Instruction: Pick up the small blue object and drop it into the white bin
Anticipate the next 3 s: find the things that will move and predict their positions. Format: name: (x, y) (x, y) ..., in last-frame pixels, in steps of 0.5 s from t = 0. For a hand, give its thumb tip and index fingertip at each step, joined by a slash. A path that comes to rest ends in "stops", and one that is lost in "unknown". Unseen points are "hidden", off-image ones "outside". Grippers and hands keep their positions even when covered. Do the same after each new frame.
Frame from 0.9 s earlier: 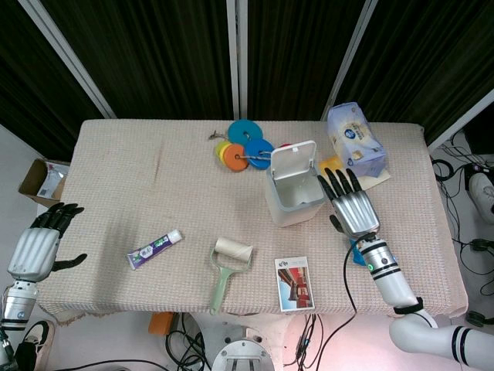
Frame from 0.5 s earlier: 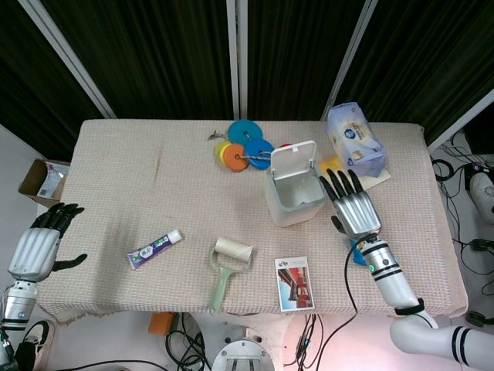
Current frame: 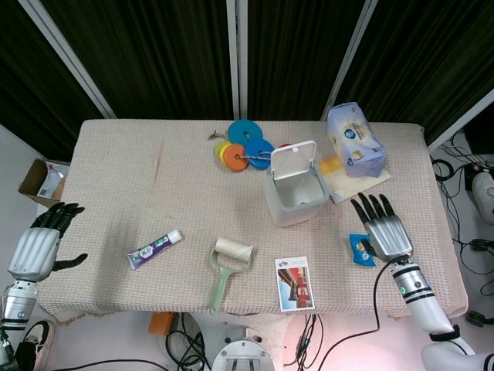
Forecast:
small blue packet: (362, 250) (362, 250) (362, 251) (364, 252) (369, 228) (326, 193) (287, 203)
right robot hand: (363, 240)/(351, 200) (373, 266)/(360, 228) (366, 267)/(353, 231) (366, 261)/(357, 241) (369, 237)/(362, 215) (328, 200)/(320, 179) (322, 205)/(314, 158)

